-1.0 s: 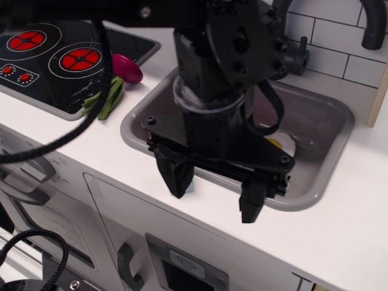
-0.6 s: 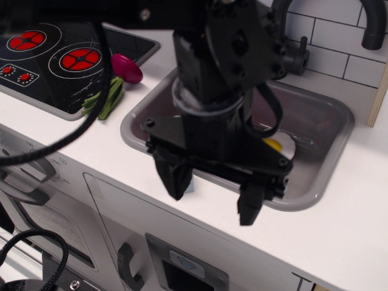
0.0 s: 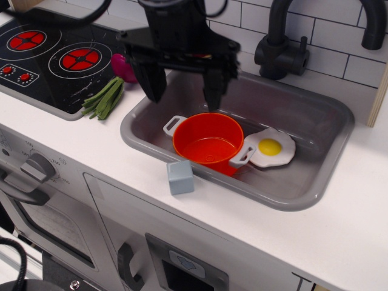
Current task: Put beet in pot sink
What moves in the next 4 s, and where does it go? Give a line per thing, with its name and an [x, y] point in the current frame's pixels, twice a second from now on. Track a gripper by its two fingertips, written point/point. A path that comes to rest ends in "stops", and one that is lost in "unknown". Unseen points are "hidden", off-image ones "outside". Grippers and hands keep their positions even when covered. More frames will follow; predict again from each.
purple toy beet with green leaves: [115, 84] [115, 84] [115, 84] [116, 85] [116, 85] [125, 85] [161, 87] [186, 116] [211, 145]
black robot gripper: [155, 101]/[213, 110] [116, 79]/[163, 88] [97, 75]/[140, 85] [93, 87]/[126, 96] [101, 101]/[122, 107] [114, 102]/[124, 105] [147, 100]/[158, 103] [173, 121]/[192, 125] [198, 142]/[226, 147]

